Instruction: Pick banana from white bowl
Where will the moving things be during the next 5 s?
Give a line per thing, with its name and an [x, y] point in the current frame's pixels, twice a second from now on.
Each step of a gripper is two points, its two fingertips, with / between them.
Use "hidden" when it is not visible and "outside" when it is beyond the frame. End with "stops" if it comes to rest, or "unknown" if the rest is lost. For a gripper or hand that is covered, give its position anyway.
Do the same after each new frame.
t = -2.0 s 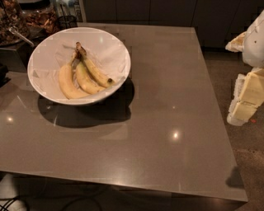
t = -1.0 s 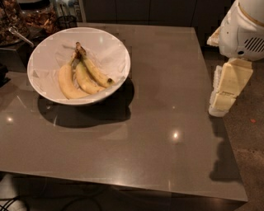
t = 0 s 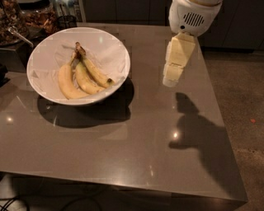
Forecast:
robot gripper: [169, 84]/[173, 30] [151, 79]/[159, 26] [129, 72]/[137, 24] [126, 71]/[133, 23] [118, 74]/[126, 26] [116, 76]/[124, 29] [104, 77]/[113, 31] [97, 78]/[107, 37] [95, 77]/[106, 44] [96, 75]/[106, 52] [100, 73]/[108, 61]

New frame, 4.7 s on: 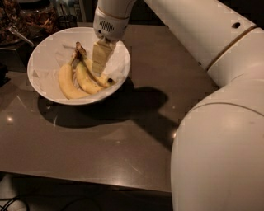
robot gripper: [96, 75]/[106, 55] [104, 71]/[110, 63] [107, 68]/[112, 64] [103, 69]/[112, 61] [96, 75]/[113, 53] [94, 76]/[107, 59] [94, 74]/[101, 68] [96, 74]/[101, 69] stops

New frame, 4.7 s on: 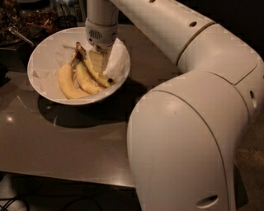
robot gripper: [99, 73]/[103, 69] [98, 74]/[103, 69] [96, 75]/[102, 69] [96, 76]/[103, 71] [96, 77]/[104, 73] [97, 77]/[104, 73] [99, 76]/[106, 71] [101, 75]/[107, 68] [98, 76]/[106, 67] [95, 79]/[105, 66] [98, 75]/[102, 70]

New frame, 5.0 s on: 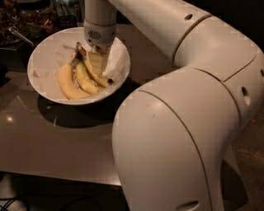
bunch of bananas: [85, 76] [85, 76] [85, 76] [85, 76] [85, 76] [84, 76] [84, 76] [84, 76] [85, 76] [89, 77] [92, 77]
white bowl with paper liner: [79, 66] [79, 66] [79, 66] [79, 66] [79, 66] [79, 66] [79, 66] [79, 66] [80, 66] [84, 66] [87, 66]
robot gripper: [98, 75]/[102, 70] [96, 77]/[102, 71] [95, 79]/[101, 71] [95, 78]/[102, 72] [96, 77]/[102, 73] [96, 78]/[102, 73] [97, 78]/[102, 74] [99, 77]/[105, 72] [105, 75]/[114, 64] [107, 73]/[121, 55] [101, 73]/[120, 49]

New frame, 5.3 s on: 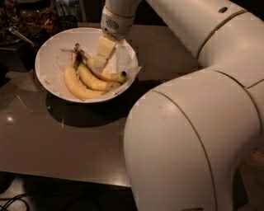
robot gripper: [96, 72]/[118, 46] [84, 69]/[111, 44] [82, 69]/[110, 46] [85, 70]/[112, 51] [88, 72]/[114, 55] [87, 68]/[113, 50] [82, 62]/[112, 39] [82, 63]/[112, 40] [84, 63]/[114, 43] [85, 63]/[112, 45] [85, 62]/[110, 43]

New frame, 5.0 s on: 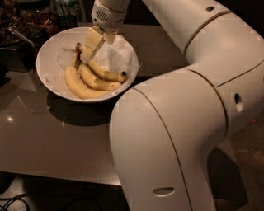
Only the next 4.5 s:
robot gripper: [85, 62]/[110, 43] [86, 63]/[110, 46] [89, 66]/[112, 51] [92, 68]/[113, 56] [94, 71]/[112, 61] [97, 73]/[111, 66] [99, 76]/[111, 70] [100, 78]/[111, 72] [101, 79]/[111, 72] [102, 78]/[111, 72]

